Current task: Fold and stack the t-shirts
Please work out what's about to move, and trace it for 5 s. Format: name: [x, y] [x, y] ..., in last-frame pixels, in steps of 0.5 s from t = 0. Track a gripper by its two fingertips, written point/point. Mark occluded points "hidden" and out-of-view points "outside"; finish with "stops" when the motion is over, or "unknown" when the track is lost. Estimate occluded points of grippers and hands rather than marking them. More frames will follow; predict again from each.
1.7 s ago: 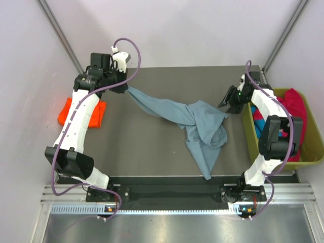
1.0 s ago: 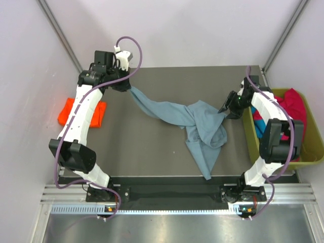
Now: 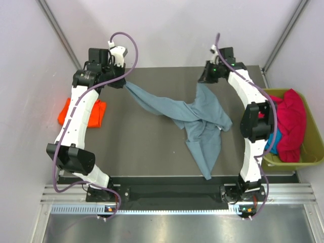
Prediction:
grey-blue t-shirt: [192, 120] [192, 121] [192, 122] [192, 122] [192, 122] [192, 122] [192, 122] [191, 116] [188, 91] [193, 95] [183, 110]
robot's left gripper: [125, 83]/[125, 83] [125, 83]/[125, 83] [125, 84]/[125, 84] [124, 84]/[124, 84] [123, 85]/[123, 85] [122, 85]/[122, 85] [122, 86]/[122, 86] [122, 84]/[122, 84] [111, 47]/[111, 47] [94, 38]/[94, 38] [48, 41]/[48, 41]
robot's right gripper: [199, 82]/[199, 82] [198, 125]/[202, 126] [197, 102]/[202, 101] [190, 114]/[194, 110] [186, 109]/[190, 106] [185, 111]/[188, 108] [187, 108]/[187, 108] [194, 84]/[194, 84] [246, 33]/[246, 33] [297, 35]/[298, 35] outside

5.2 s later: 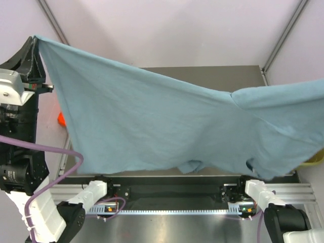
grey-blue t-shirt: [172, 120] [197, 128] [181, 131] [175, 123] [170, 118] [170, 118] [170, 117] [169, 117] [168, 116] [168, 119] [168, 122]
robot's left gripper: [35, 34]/[35, 34] [102, 64]/[102, 64] [124, 84]/[124, 84] [117, 67]/[117, 67] [113, 73]/[113, 73] [113, 71]/[113, 71] [110, 68]/[110, 68] [110, 66]/[110, 66] [109, 75]/[109, 75] [111, 79]/[111, 79] [107, 86]/[107, 86]
robot's right gripper: outside [301, 16]/[301, 16] [234, 58]/[234, 58] [211, 54]/[211, 54] [212, 50]/[212, 50] [209, 51]/[209, 51] [210, 49]/[210, 49] [204, 51]/[204, 51] [217, 46]/[217, 46] [216, 65]/[216, 65] [220, 70]/[220, 70]

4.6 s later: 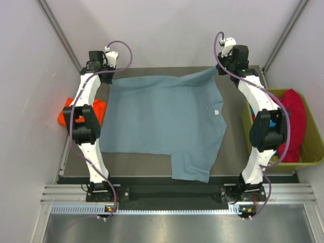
grey-blue t-shirt: [168, 119] [168, 123] [168, 127] stops
robot's left gripper: [111, 80]/[111, 80] [106, 87]/[106, 87] [106, 91]/[106, 91] [107, 100]/[107, 100] [107, 106]/[107, 106] [101, 100]/[104, 101] [119, 93]/[122, 93] [122, 108]/[125, 108] [115, 111]/[118, 111] [112, 114]/[115, 113] [112, 114]/[115, 113]
robot's right gripper: [217, 67]/[217, 67] [220, 74]/[220, 73] [222, 82]/[222, 82] [220, 94]/[220, 94] [219, 102]/[219, 102] [214, 99]/[219, 97] [202, 98]/[204, 98] [195, 101]/[197, 101] [196, 104]/[199, 104] [199, 107]/[200, 107] [199, 108]/[199, 108]

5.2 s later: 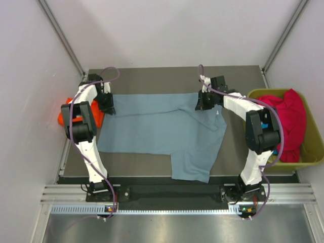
robot's left gripper: [113, 114]/[115, 113] [113, 116]/[116, 115] [107, 114]/[110, 113] [108, 116]/[109, 116] stops
robot's right gripper: [196, 110]/[196, 110] [192, 108]/[198, 106] [192, 108]/[198, 107] [192, 108]/[198, 107] [191, 106]/[197, 105] [194, 105]/[200, 104] [197, 105]/[197, 105] [193, 109]/[193, 109] [190, 123]/[192, 122] [195, 117]/[198, 116] [196, 105]/[199, 104]

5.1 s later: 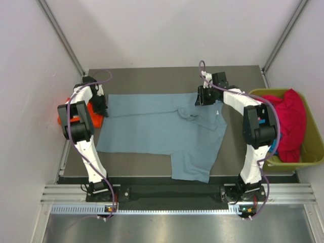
grey-blue t-shirt: [168, 129] [168, 129] [168, 129] [168, 129] [168, 129] [168, 129] [168, 127] [169, 117] [170, 110] stops
robot's left gripper: [108, 116]/[108, 116] [108, 116]/[108, 116] [108, 116]/[108, 116] [108, 116]/[108, 116] [108, 116]/[108, 116] [108, 116]/[108, 116] [109, 114]/[109, 114] [110, 106]/[110, 106] [112, 99]/[112, 99] [109, 90]/[114, 90] [107, 115]/[111, 115]
robot's right gripper: [195, 105]/[199, 104] [193, 119]/[196, 119] [188, 127]/[191, 125] [205, 107]/[211, 107] [210, 109]/[216, 109] [213, 106]/[219, 106] [217, 104]/[217, 104] [215, 94]/[215, 94] [215, 88]/[215, 88] [215, 74]/[224, 73] [204, 125]/[207, 120]

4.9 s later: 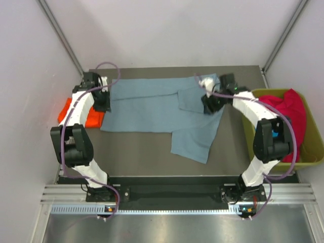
robot's left gripper: [106, 111]/[110, 111] [104, 115]/[108, 114] [102, 116]/[106, 115] [100, 115]/[104, 114] [96, 119]/[100, 117] [96, 120]/[100, 118] [96, 120]/[100, 118] [101, 130]/[104, 128] [105, 137]/[109, 135] [101, 131]/[104, 129] [103, 129]/[103, 129]
robot's right gripper: [204, 112]/[209, 107] [203, 152]/[203, 144] [209, 164]/[208, 157] [207, 165]/[205, 158] [208, 167]/[207, 160] [208, 165]/[207, 159] [206, 165]/[205, 159] [204, 159]/[204, 159] [199, 144]/[199, 144] [201, 145]/[201, 145] [203, 143]/[203, 143]

